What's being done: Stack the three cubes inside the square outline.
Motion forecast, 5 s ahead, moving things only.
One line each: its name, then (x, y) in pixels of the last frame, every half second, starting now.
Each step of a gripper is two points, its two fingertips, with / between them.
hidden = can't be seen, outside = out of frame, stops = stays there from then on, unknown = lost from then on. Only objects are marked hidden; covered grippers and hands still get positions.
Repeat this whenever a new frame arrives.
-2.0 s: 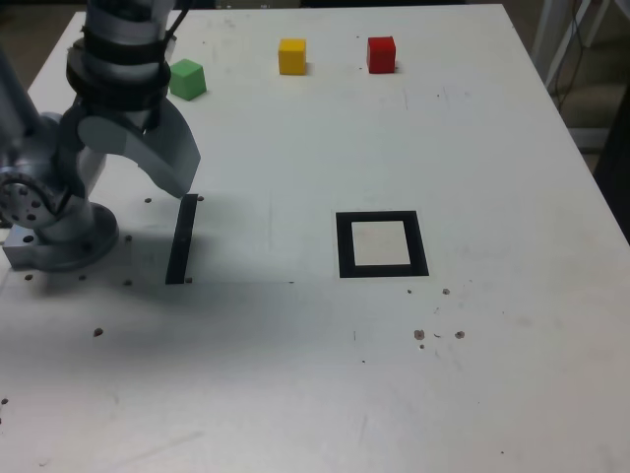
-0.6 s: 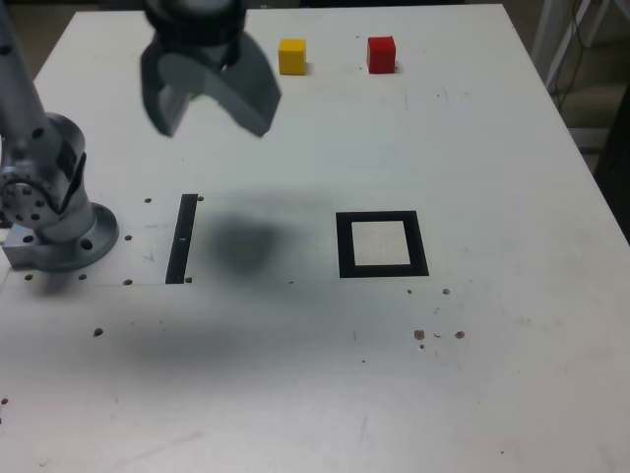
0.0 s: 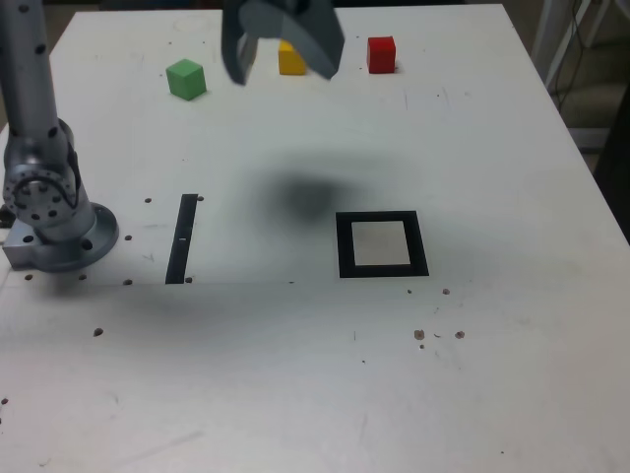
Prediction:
gripper: (330, 95)/(249, 71) (360, 61)/(286, 38) (393, 38)/(325, 20) (409, 43)/(346, 25) (404, 55)/(346, 39) (412, 64)/(356, 51) (407, 73)/(359, 62) (399, 70)/(366, 62) (386, 59)/(371, 56) (385, 43)/(368, 39) (390, 61)/(370, 57)

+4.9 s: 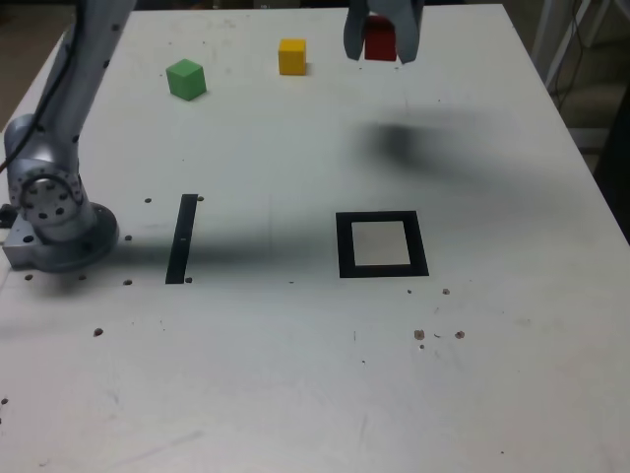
red cube: (380, 38) (358, 120) (358, 185) (375, 215) (379, 220) (379, 224) stops
gripper: (391, 54)/(372, 50) (338, 144)/(317, 138) (376, 213)/(353, 207) (392, 239)/(367, 233) (399, 246)/(362, 237) (431, 252)/(360, 234) (435, 234)/(350, 215) (417, 104)/(332, 96) (377, 14)/(302, 10) (333, 13)/(268, 6) (324, 49)/(266, 39)

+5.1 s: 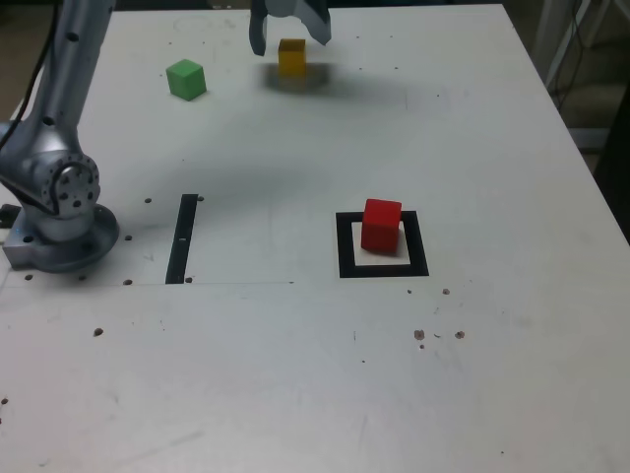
yellow cube: (292, 56) (292, 56) (292, 56) (294, 48) (295, 38) (298, 39) (309, 79) (320, 119) (350, 162) (378, 194) (377, 187)
gripper: (323, 54)/(266, 43) (324, 68)/(271, 58) (317, 71)/(276, 63) (306, 71)/(282, 67) (302, 68)/(286, 66) (307, 44)/(289, 42) (292, 88)/(272, 84) (326, 140)/(304, 136) (368, 201)/(344, 195) (389, 218)/(363, 211) (392, 211)/(361, 202)

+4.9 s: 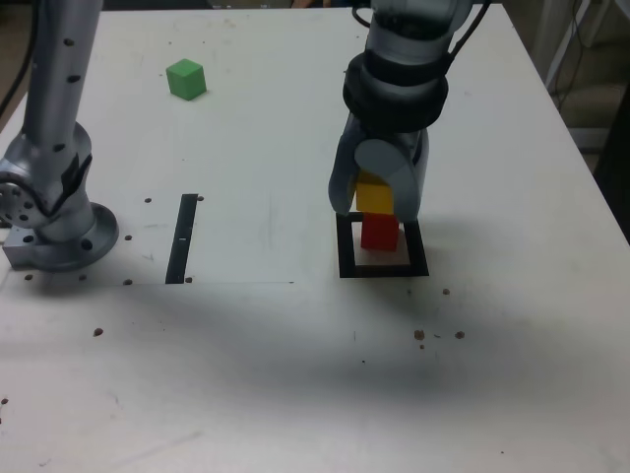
yellow cube: (377, 186) (379, 189) (385, 199) (390, 200) stops
gripper: (391, 211)/(362, 204) (404, 218)/(362, 206) (422, 234)/(365, 217) (438, 229)/(356, 204) (427, 199)/(340, 173) (364, 73)/(283, 63) (302, 37)/(231, 34) (254, 43)/(189, 40) (216, 65)/(156, 60) (211, 85)/(154, 81) (214, 89)/(165, 89)

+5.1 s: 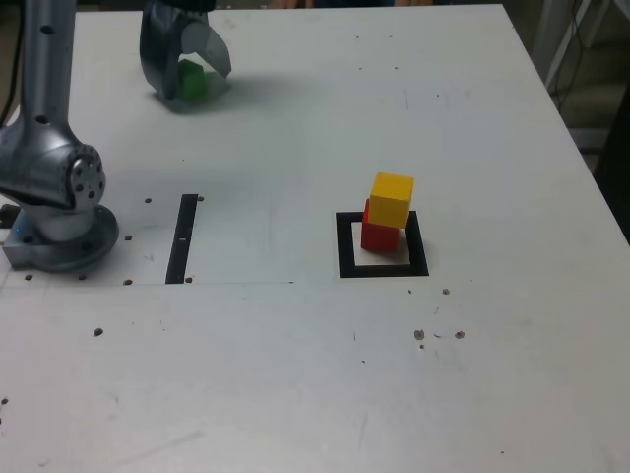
green cube: (189, 80) (190, 80) (191, 81) (200, 76) (222, 69) (257, 63) (291, 63) (326, 91) (361, 119) (389, 145) (390, 158)
gripper: (212, 90)/(166, 90) (194, 91)/(167, 92) (181, 87)/(168, 88) (189, 86)/(182, 86) (213, 61)/(205, 62) (257, 64)/(248, 63) (294, 67)/(285, 65) (344, 98)/(334, 96) (376, 128)/(365, 125) (392, 151)/(381, 147) (398, 169)/(378, 162)

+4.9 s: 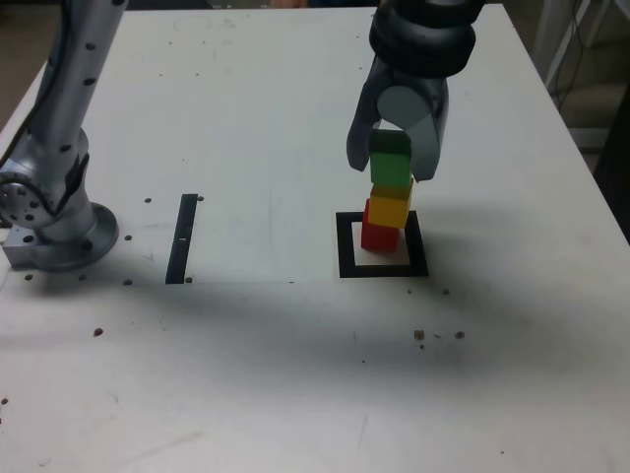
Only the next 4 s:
gripper: (393, 166)/(378, 161) (411, 178)/(375, 166) (421, 186)/(370, 168) (447, 195)/(366, 167) (462, 184)/(372, 157) (456, 162)/(362, 137) (379, 104)/(281, 86) (260, 144)/(170, 122) (222, 203)/(135, 183)

